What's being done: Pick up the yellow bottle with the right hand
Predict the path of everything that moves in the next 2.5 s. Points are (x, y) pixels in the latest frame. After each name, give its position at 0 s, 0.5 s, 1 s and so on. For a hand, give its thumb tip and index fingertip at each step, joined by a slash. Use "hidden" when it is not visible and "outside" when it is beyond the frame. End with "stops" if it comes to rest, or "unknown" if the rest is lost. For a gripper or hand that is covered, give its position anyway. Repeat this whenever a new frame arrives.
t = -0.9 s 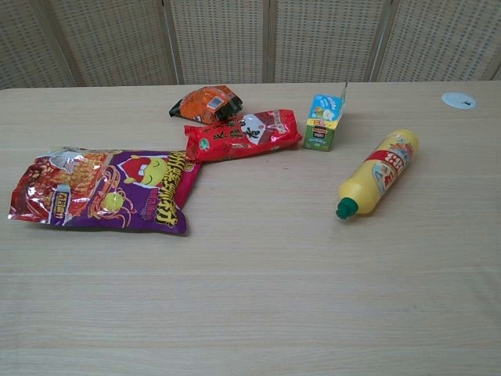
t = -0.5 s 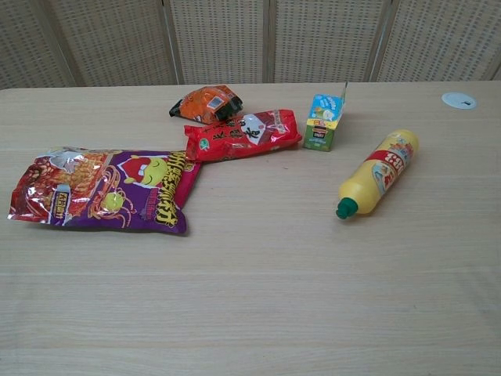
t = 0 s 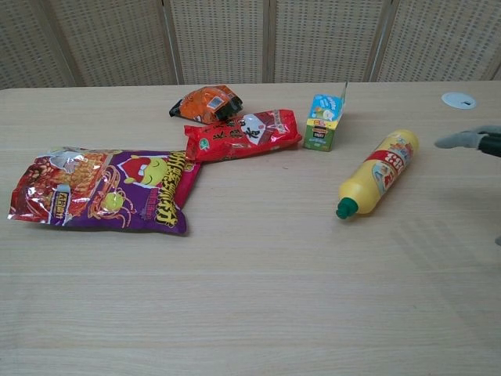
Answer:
yellow bottle with green cap: (380, 172) (380, 172) (380, 172) (393, 175) (407, 175) (413, 161)
five-fingered robot hand: (496, 241)/(436, 144) (445, 200)/(377, 138) (408, 213)/(333, 170) (412, 215)/(364, 192) (430, 210)/(382, 194) (428, 200)/(388, 183)

